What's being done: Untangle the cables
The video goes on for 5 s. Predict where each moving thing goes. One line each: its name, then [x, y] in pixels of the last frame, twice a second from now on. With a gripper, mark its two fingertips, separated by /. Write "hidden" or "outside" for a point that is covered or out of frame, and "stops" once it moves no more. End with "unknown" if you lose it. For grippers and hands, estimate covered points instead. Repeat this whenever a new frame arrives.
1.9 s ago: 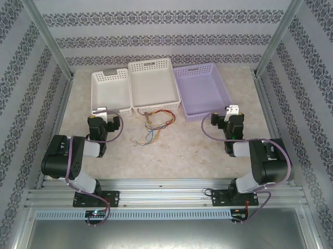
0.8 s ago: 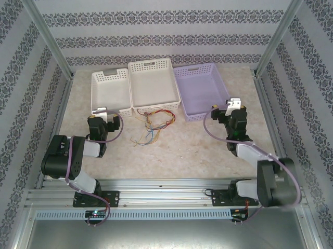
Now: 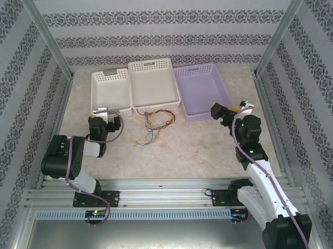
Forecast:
robot's left gripper: [97, 116]/[115, 115] [98, 116]/[116, 115] [98, 116]/[116, 115] [98, 116]/[116, 115] [98, 116]/[116, 115] [98, 116]/[116, 115] [98, 116]/[116, 115] [98, 116]/[116, 115] [98, 116]/[116, 116] [88, 112]/[107, 108] [82, 113]/[97, 105]
robot's right gripper: [215, 103]/[230, 108] [182, 121]/[200, 118] [172, 119]/[186, 114] [167, 119]/[176, 114] [167, 116]/[176, 112] [166, 117]/[174, 113] [168, 116]/[172, 114] [169, 119]/[170, 118] [168, 116]/[169, 116] [172, 112]/[173, 112] [176, 114]/[177, 113]

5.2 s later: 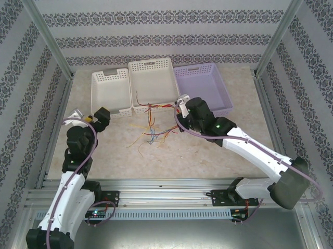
tangled bundle of coloured cables: [158, 123] [160, 125] [161, 128] [161, 132] [159, 138] [158, 142] [159, 143] [160, 144] [160, 144] [160, 143] [161, 137]
robot's left gripper: [91, 116]/[104, 107] [106, 113]/[118, 105] [112, 118]/[125, 113] [123, 114]/[141, 120] [137, 109]/[152, 123] [153, 114]/[164, 128] [161, 121]/[168, 132] [160, 123]/[164, 128] [162, 127]/[162, 128] [158, 125]/[158, 126] [157, 120]/[157, 120]
robot's right gripper: [177, 116]/[178, 115] [180, 117]/[181, 117] [181, 121]/[182, 121] [181, 124]/[182, 123] [177, 128]/[178, 127] [176, 129]/[177, 129] [175, 129]/[176, 128] [175, 130]/[176, 129] [175, 130]/[176, 129] [172, 129]/[177, 125] [169, 124]/[173, 122]

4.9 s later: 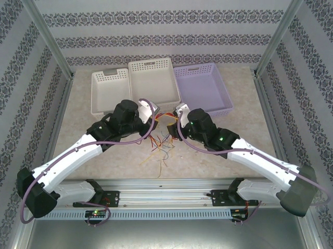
robot's left gripper: [157, 120]/[157, 121] [156, 121]/[157, 121] [163, 124]/[164, 125] [161, 129]/[161, 129] [162, 128]/[162, 128] [162, 127]/[163, 128] [163, 128]/[164, 128] [164, 128]/[164, 128] [165, 129]/[165, 129] [164, 129]/[164, 130] [159, 124]/[159, 125]
robot's right gripper: [168, 125]/[175, 121] [176, 118]/[177, 117] [187, 106]/[189, 105] [194, 111]/[208, 106] [196, 121]/[211, 116] [191, 129]/[202, 126] [179, 125]/[186, 125] [177, 120]/[182, 122] [184, 114]/[188, 116] [186, 115]/[190, 117] [177, 134]/[183, 132]

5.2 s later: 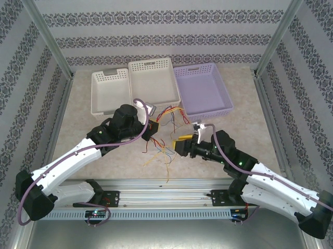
tangled bundle of coloured cables: [165, 135] [166, 136] [166, 138] [167, 138] [167, 139] [168, 139] [171, 138] [176, 136] [181, 135] [175, 141] [173, 146]
robot's left gripper: [158, 124]/[159, 124] [160, 124]/[161, 125] [161, 128]/[161, 128] [161, 128]/[162, 128] [162, 129]/[162, 129] [162, 129]/[163, 130] [159, 134]/[165, 138] [161, 129]/[170, 137] [164, 119]/[173, 128] [171, 120]/[179, 128] [168, 119]/[177, 126]
robot's right gripper: [172, 142]/[178, 139] [176, 133]/[183, 131] [180, 115]/[186, 117] [184, 114]/[191, 115] [185, 115]/[190, 114] [189, 114]/[189, 114] [207, 107]/[207, 107] [197, 110]/[197, 110] [190, 116]/[190, 116] [184, 120]/[184, 120] [182, 122]/[182, 122]

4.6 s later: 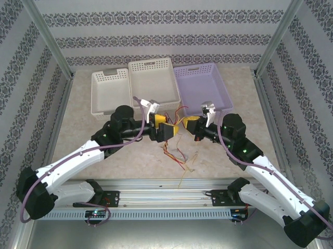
tangled bundle of coloured cables: [175, 140] [172, 148] [172, 145] [171, 146] [170, 147] [169, 148] [170, 147] [170, 145] [165, 135] [157, 128] [156, 132]
robot's left gripper: [169, 119]/[178, 128] [168, 120]/[178, 127] [168, 118]/[177, 123] [172, 120]/[176, 123] [169, 118]/[172, 119] [165, 115]/[170, 118] [161, 124]/[167, 127] [163, 125]/[166, 126] [148, 111]/[148, 111] [135, 113]/[135, 113] [126, 119]/[126, 119]
robot's right gripper: [184, 120]/[184, 120] [182, 122]/[182, 122] [180, 124]/[180, 124] [180, 124]/[180, 124] [181, 125]/[181, 125] [182, 126]/[182, 125] [182, 126]/[182, 126] [182, 126]/[182, 126] [201, 116]/[201, 116] [225, 118]/[225, 118] [234, 125]/[235, 125]

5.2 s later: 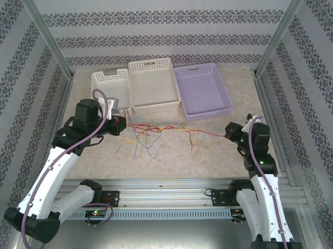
tangled bundle of coloured cables: [155, 134] [131, 146] [149, 144] [153, 142] [156, 140] [159, 138] [161, 137] [162, 135] [161, 132] [160, 134] [168, 134]
robot's left gripper: [127, 120]/[127, 120] [141, 117]/[141, 117] [151, 106]/[151, 106] [158, 101]/[158, 101] [160, 101]/[160, 101] [159, 99]/[159, 100] [156, 96]/[156, 96] [157, 94]/[157, 94] [157, 94]/[157, 94] [158, 94]/[158, 94] [143, 96]/[143, 96]
robot's right gripper: [229, 124]/[229, 124] [198, 127]/[207, 126] [168, 140]/[177, 133] [156, 143]/[165, 139] [157, 140]/[168, 135] [154, 138]/[163, 133] [175, 139]/[186, 132] [175, 142]/[187, 136] [157, 149]/[167, 140] [152, 155]/[159, 147] [166, 149]/[166, 148]

